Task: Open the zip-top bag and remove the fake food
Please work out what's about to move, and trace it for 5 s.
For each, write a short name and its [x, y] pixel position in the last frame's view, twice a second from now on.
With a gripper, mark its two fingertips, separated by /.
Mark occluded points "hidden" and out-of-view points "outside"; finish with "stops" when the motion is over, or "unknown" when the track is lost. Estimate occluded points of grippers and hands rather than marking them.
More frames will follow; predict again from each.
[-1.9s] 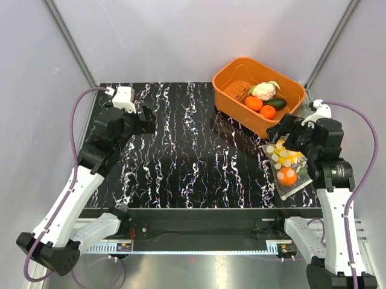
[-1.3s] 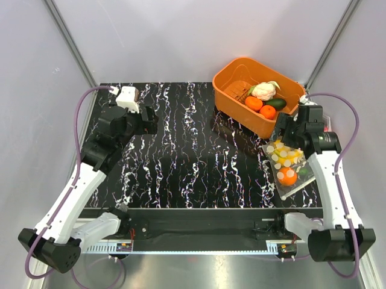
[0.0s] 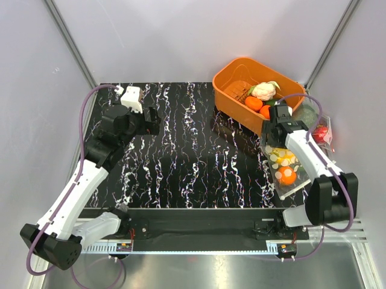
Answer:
polka-dot zip-top bag: [292, 167] [291, 167] [291, 167] [290, 167] [283, 167] [250, 162] [221, 150] [192, 139] [189, 137] stops
yellow fake bananas: [288, 154] [288, 154] [288, 154] [288, 154] [281, 153] [244, 151] [218, 139] [191, 128] [188, 126] stops
fake orange: [287, 176] [287, 176] [287, 176] [286, 175] [278, 175] [239, 172] [211, 161] [183, 150] [180, 149] stops
green fake cucumber: [308, 168] [307, 168] [307, 167] [305, 166] [295, 164] [255, 162] [228, 151] [201, 141] hidden hidden [197, 140]
robot's right gripper: [266, 145]/[285, 147] [273, 152]/[273, 152] [270, 147]/[290, 148] [271, 153]/[285, 153] [273, 154]/[273, 154] [235, 147]/[235, 147] [183, 126]/[185, 126] [195, 145]/[213, 140] [190, 152]/[208, 153] [186, 151]/[202, 154] [192, 158]/[209, 162]

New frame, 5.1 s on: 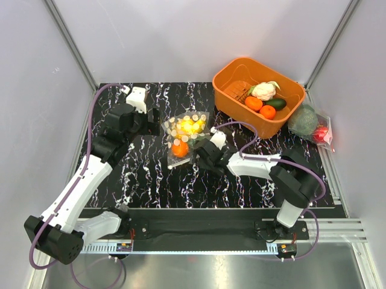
polka-dot zip-top bag: [189, 137] [189, 137] [185, 134] [184, 126] [192, 122] [199, 127] [203, 134] [207, 140] [209, 150] [208, 155] [208, 159]
yellow fake bananas: [188, 126] [188, 126] [186, 125] [186, 120] [193, 124] [201, 131] [207, 137] [208, 142] [208, 149] [207, 156] [208, 160]
fake orange: [180, 149] [180, 149] [178, 146] [176, 138] [182, 133] [187, 136] [191, 142] [192, 146] [190, 152] [189, 158] [190, 160]
green fake cucumber: [197, 140] [197, 139] [194, 138] [190, 130] [196, 128] [202, 133] [207, 139] [210, 146] [211, 154] [209, 161] [210, 163]
robot's left gripper: [138, 116]/[160, 120] [138, 116]/[160, 120] [138, 116]/[160, 120] [142, 118]/[164, 124] [155, 120]/[175, 131] [167, 126]/[184, 141] [177, 134]/[188, 145] [186, 145]/[187, 146] [185, 153]/[186, 154] [185, 156]/[185, 157] [187, 158]/[187, 159]
robot's right gripper: [192, 158]/[209, 163] [188, 153]/[203, 157] [189, 145]/[195, 147] [189, 134]/[189, 134] [199, 117]/[199, 117] [201, 117]/[201, 117] [204, 120]/[204, 120] [205, 127]/[213, 129] [201, 132]/[214, 118] [197, 158]/[204, 143] [194, 159]/[197, 151]

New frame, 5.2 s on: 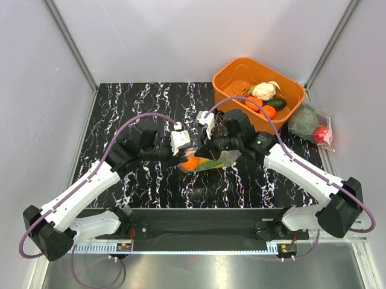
polka-dot zip-top bag: [209, 160] [214, 165] [219, 172] [222, 177] [223, 179] [224, 179] [224, 179] [223, 179] [220, 175] [211, 169] [200, 162]
yellow fake bananas: [208, 161] [213, 169] [215, 179] [217, 184] [219, 185] [219, 185] [219, 185] [218, 184] [214, 181] [207, 175] [199, 170]
fake orange: [190, 161] [193, 162] [197, 166] [200, 170] [201, 173] [201, 173] [201, 173] [200, 171] [197, 165] [191, 157] [183, 149]
green fake cucumber: [210, 164] [212, 171] [213, 179] [215, 183] [217, 185] [217, 185] [217, 185] [216, 184] [212, 180] [205, 174] [196, 169]
robot's left gripper: [187, 157]/[188, 160] [185, 147]/[190, 160] [190, 151]/[193, 161] [199, 162]/[199, 162] [200, 164]/[200, 164] [198, 165]/[198, 165] [198, 165]/[198, 165] [198, 162]/[198, 162] [194, 156]/[194, 156] [188, 144]/[188, 144] [178, 137]/[178, 137]
robot's right gripper: [195, 154]/[195, 154] [199, 153]/[199, 153] [204, 154]/[204, 154] [211, 157]/[211, 157] [199, 154]/[203, 147] [194, 158]/[196, 152] [192, 157]/[193, 155] [194, 154]/[194, 154] [200, 154]/[200, 154] [204, 154]/[204, 154] [209, 156]/[209, 156]

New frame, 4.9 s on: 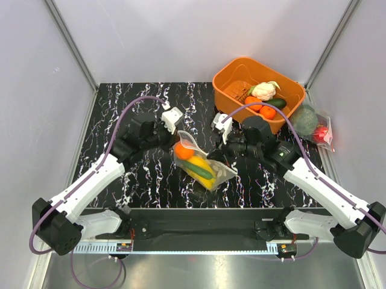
polka-dot zip-top bag: [201, 163] [193, 157] [191, 154] [199, 157] [203, 159] [204, 157] [205, 155] [206, 156] [202, 155] [198, 154] [197, 156]
yellow fake bananas: [200, 170] [195, 166] [193, 164] [198, 165] [200, 167] [202, 166] [205, 165] [206, 165] [202, 165] [198, 164] [198, 166]
fake orange: [184, 150] [178, 146] [176, 144] [179, 147] [182, 149] [186, 146] [192, 141] [194, 140] [191, 140] stops
green fake cucumber: [197, 170] [191, 165] [190, 163] [195, 165] [198, 167] [199, 165] [200, 163] [200, 164] [197, 165] [192, 166] [191, 168]
robot's left gripper: [180, 137]/[180, 137] [171, 133]/[171, 133] [168, 133]/[168, 133] [176, 137]/[176, 137] [178, 138]/[178, 138] [171, 132]/[181, 141] [175, 130]/[187, 132] [186, 136]/[197, 136] [195, 140]/[195, 140] [183, 137]/[183, 137] [186, 144]/[186, 144]
robot's right gripper: [208, 155]/[208, 155] [213, 157]/[213, 157] [219, 160]/[219, 159] [203, 145]/[212, 135] [195, 142]/[200, 135] [197, 134]/[197, 134] [202, 132]/[202, 132] [203, 135]/[203, 135] [204, 135]/[204, 135] [211, 132]/[211, 132] [211, 136]/[223, 131]

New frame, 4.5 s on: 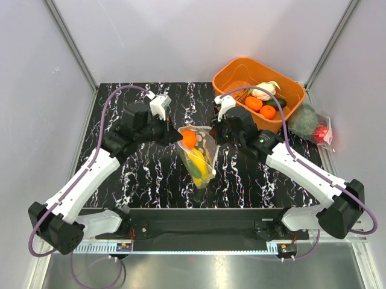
yellow fake bananas: [198, 164] [198, 166] [198, 167] [199, 168] [202, 165] [203, 164] [202, 165] [201, 165] [201, 164] [200, 157] [198, 154]
fake orange: [188, 139] [189, 140] [190, 141] [191, 142] [187, 150] [183, 159] [183, 161] [183, 161] [186, 162] [189, 159] [186, 157]
green fake cucumber: [192, 166] [191, 168] [191, 171] [190, 173] [192, 172] stops
robot's left gripper: [183, 137]/[183, 137] [186, 144]/[186, 144] [186, 142]/[186, 142] [185, 143]/[185, 143] [185, 143]/[185, 143] [183, 143]/[183, 143] [182, 144]/[182, 144] [182, 144]/[182, 144] [182, 144]/[182, 144] [184, 145]/[184, 145] [186, 141]/[186, 141]
robot's right gripper: [211, 132]/[211, 132] [211, 136]/[223, 131] [195, 130]/[203, 125] [192, 151]/[202, 146] [187, 145]/[202, 139] [182, 149]/[196, 143] [191, 159]/[204, 151] [197, 163]/[209, 156] [202, 160]/[210, 156] [206, 159]/[211, 157] [201, 150]/[206, 147]

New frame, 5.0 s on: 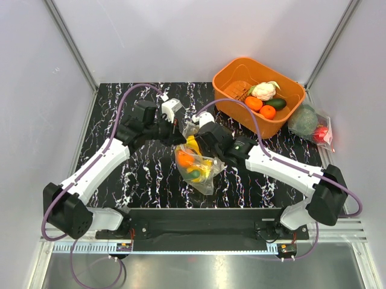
polka-dot zip-top bag: [198, 159] [204, 158] [207, 158] [207, 159] [211, 159] [211, 158] [206, 157] [200, 160] [199, 163] [200, 165] [201, 167]
yellow fake bananas: [198, 154] [203, 150] [205, 148] [203, 147] [205, 147] [204, 147] [199, 146] [196, 151] [194, 153] stops
fake orange: [186, 157] [199, 153] [204, 151] [201, 151] [206, 150] [205, 150] [195, 149] [191, 156] [191, 159] [193, 162] [193, 164]
green fake cucumber: [194, 172] [202, 170] [205, 170] [203, 172] [211, 175] [215, 178] [209, 178] [205, 184] [205, 186] [208, 189] [208, 190]
robot's left gripper: [186, 141]/[186, 141] [184, 141]/[184, 141] [184, 140]/[184, 140] [183, 145]/[183, 145] [186, 148]/[186, 148] [187, 146]/[187, 146] [182, 142]/[189, 147] [178, 131]/[188, 139] [181, 133]/[188, 138] stops
robot's right gripper: [201, 150]/[206, 147] [212, 146]/[218, 144] [212, 140]/[217, 139] [207, 145]/[212, 142] [209, 147]/[214, 144] [209, 145]/[214, 142] [203, 142]/[208, 140] [196, 147]/[200, 144] [196, 148]/[200, 146] [197, 151]/[201, 148] [196, 152]/[200, 149]

